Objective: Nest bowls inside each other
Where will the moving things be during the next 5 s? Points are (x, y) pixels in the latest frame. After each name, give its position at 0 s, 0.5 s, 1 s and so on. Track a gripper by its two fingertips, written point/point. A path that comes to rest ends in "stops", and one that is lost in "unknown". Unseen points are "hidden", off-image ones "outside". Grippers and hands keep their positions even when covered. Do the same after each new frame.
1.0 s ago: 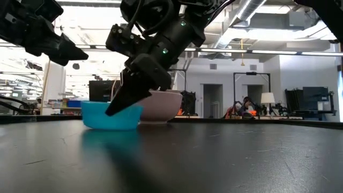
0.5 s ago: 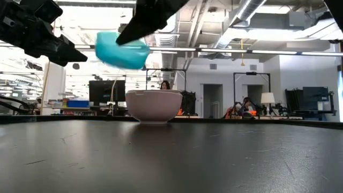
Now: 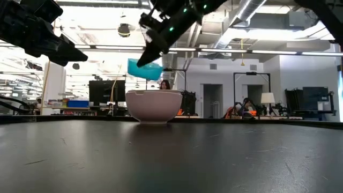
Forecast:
small blue bowl: (145, 70) (151, 80) (151, 90) (151, 94) stops
left gripper: (87, 58)/(64, 66) (87, 58)/(64, 66) (87, 58)/(64, 66) (85, 47)/(64, 59) (81, 30)/(64, 47) (78, 12)/(64, 35) (76, 13)/(63, 38) (76, 26)/(62, 51) (76, 39)/(61, 64) (73, 39)/(61, 64) (71, 39)/(61, 65)
right gripper: (138, 65)/(140, 66) (143, 78)/(145, 79) (143, 87)/(146, 88) (159, 75)/(167, 77) (188, 50)/(201, 55) (216, 26)/(236, 33) (234, 26)/(258, 37) (246, 43)/(271, 58) (258, 60)/(285, 79) (259, 67)/(286, 83) (261, 75)/(288, 88)

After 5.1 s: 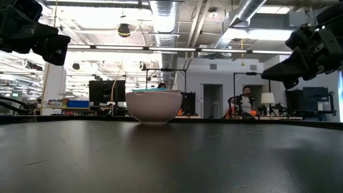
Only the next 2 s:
right gripper: (262, 76)/(288, 88) (263, 82)/(290, 90) (264, 84)/(291, 90) stops

